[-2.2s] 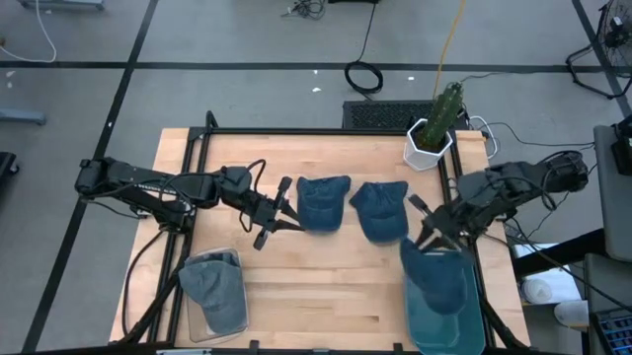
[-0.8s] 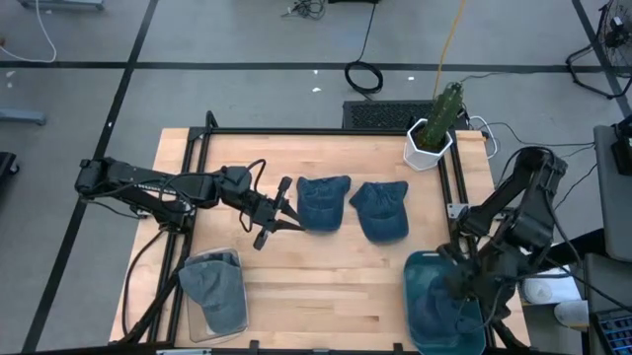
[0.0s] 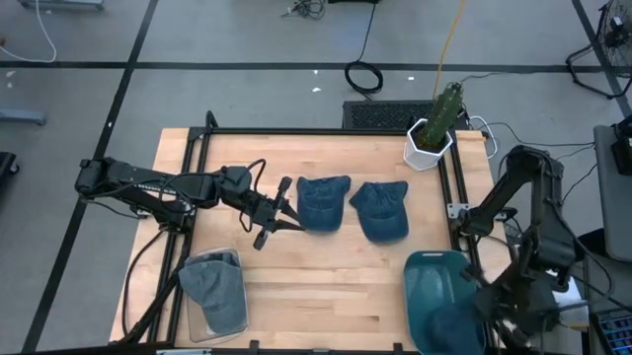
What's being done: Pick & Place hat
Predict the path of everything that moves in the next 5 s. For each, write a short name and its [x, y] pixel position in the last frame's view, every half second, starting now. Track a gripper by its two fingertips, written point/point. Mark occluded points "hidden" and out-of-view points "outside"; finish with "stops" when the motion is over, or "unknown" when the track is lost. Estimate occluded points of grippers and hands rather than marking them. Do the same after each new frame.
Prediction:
blue baseball cap: [454, 330] [462, 295] [464, 331] [460, 331] [446, 304] [441, 304] [438, 303] [435, 304] [433, 300] [432, 296] [432, 295]
robot's right gripper: [480, 325]/[479, 325] [452, 270]/[451, 269] [446, 322]/[445, 321] [472, 327]/[472, 327] [453, 287]/[453, 287] [437, 275]/[437, 274] [444, 303]/[444, 303] [437, 282]/[434, 275] [436, 264]/[433, 250] [430, 275]/[430, 274] [393, 258]/[393, 257]

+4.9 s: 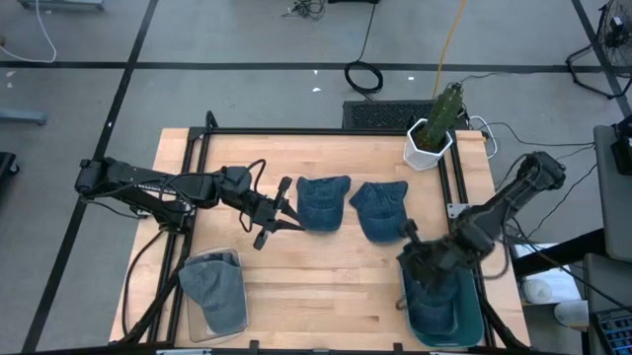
robot's left gripper: [307, 225]/[305, 230] [307, 225]/[305, 230] [308, 221]/[306, 227] [312, 211]/[310, 217] [306, 169]/[307, 176] [309, 177]/[312, 195] [316, 193]/[316, 211] [315, 192]/[315, 205] [315, 196]/[315, 201] [311, 196]/[312, 204] [307, 195]/[310, 207]
robot's right gripper: [399, 259]/[399, 259] [385, 235]/[385, 235] [391, 188]/[392, 187] [381, 163]/[382, 159] [373, 155]/[375, 151] stops

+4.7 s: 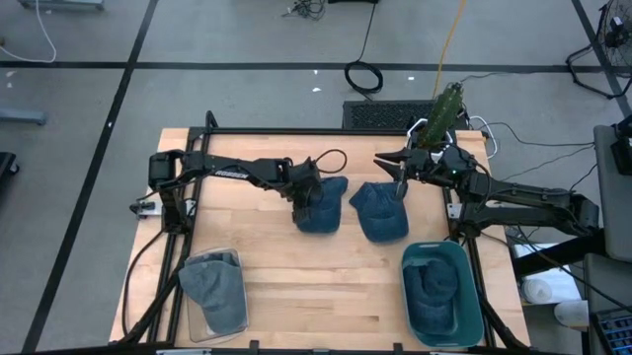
blue baseball cap: [319, 204] [319, 204] [318, 204] [318, 201] [319, 191] [312, 178] [319, 187] [322, 192] stops
robot's left gripper: [308, 197]/[310, 206] [307, 194]/[309, 207] [307, 198]/[307, 206] [305, 207]/[305, 208] [312, 195]/[312, 195] [309, 180]/[309, 180] [311, 191]/[311, 191] [313, 202]/[313, 202] stops
robot's right gripper: [374, 158]/[375, 154] [374, 158]/[375, 154] [374, 158]/[375, 154] [374, 158]/[375, 154] [373, 159]/[374, 155] [378, 139]/[381, 135] [377, 139]/[380, 135] [345, 164]/[349, 152] [335, 182]/[335, 170] [331, 182]/[331, 171] [331, 191]/[329, 180]

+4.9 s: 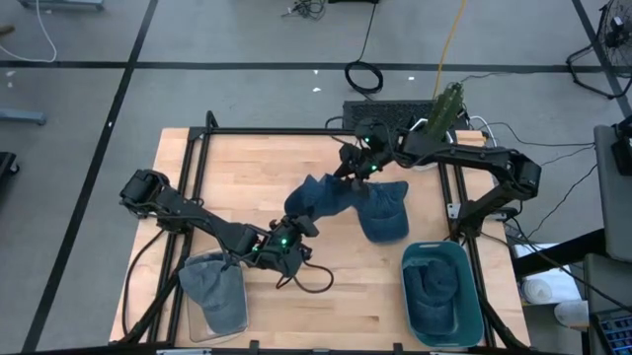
blue baseball cap: [321, 197] [320, 197] [319, 197] [321, 198] [325, 198] [331, 195] [346, 203] [378, 238] [409, 274] [427, 293] [444, 311]
robot's left gripper: [314, 207]/[313, 207] [314, 204]/[314, 204] [315, 205]/[314, 205] [316, 206]/[315, 206] [317, 200]/[317, 203] [314, 189]/[320, 203] [312, 192]/[319, 210] [294, 172]/[303, 192] [292, 188]/[287, 209] [283, 165]/[286, 184] [284, 163]/[287, 182]
robot's right gripper: [332, 188]/[331, 177] [326, 203]/[324, 192] [323, 199]/[322, 189] [323, 194]/[323, 194] [324, 197]/[324, 196] [332, 194]/[332, 194] [351, 194]/[351, 194] [389, 222]/[389, 221] [426, 278]/[426, 277] [445, 302]/[445, 302] [471, 317]/[471, 317]

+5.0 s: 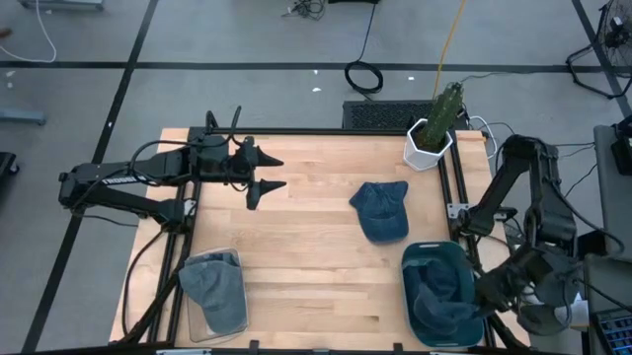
blue baseball cap: [444, 311] [444, 314] [442, 315] [441, 314] [440, 313] [440, 309] [439, 307] [437, 304] [435, 300] [434, 292] [436, 282]
robot's right gripper: [471, 317]/[471, 317] [474, 324]/[474, 324] [469, 327]/[468, 327] [462, 323]/[461, 322] [458, 318]/[458, 317] [451, 306]/[451, 306] [448, 298]/[448, 298] [444, 292]/[444, 292] [444, 291]/[444, 291] [444, 268]/[444, 267] [446, 258]/[446, 258]

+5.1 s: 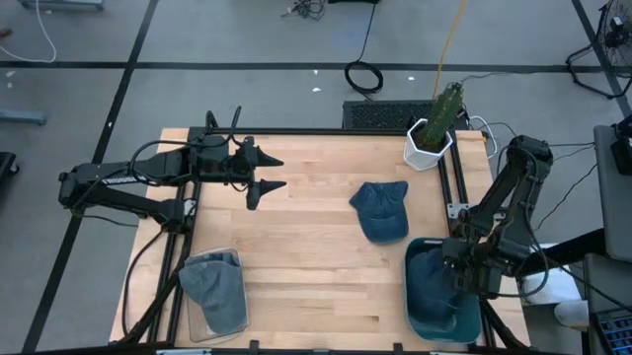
robot's right gripper: [447, 258]/[447, 257] [446, 270]/[446, 266] [449, 268]/[448, 260] [436, 269]/[432, 260] [432, 204]/[436, 191] [431, 188]/[437, 175] [359, 260]/[356, 248] [365, 194]/[368, 185] [359, 184]/[363, 172] [371, 193]/[377, 183] [363, 199]/[368, 190]

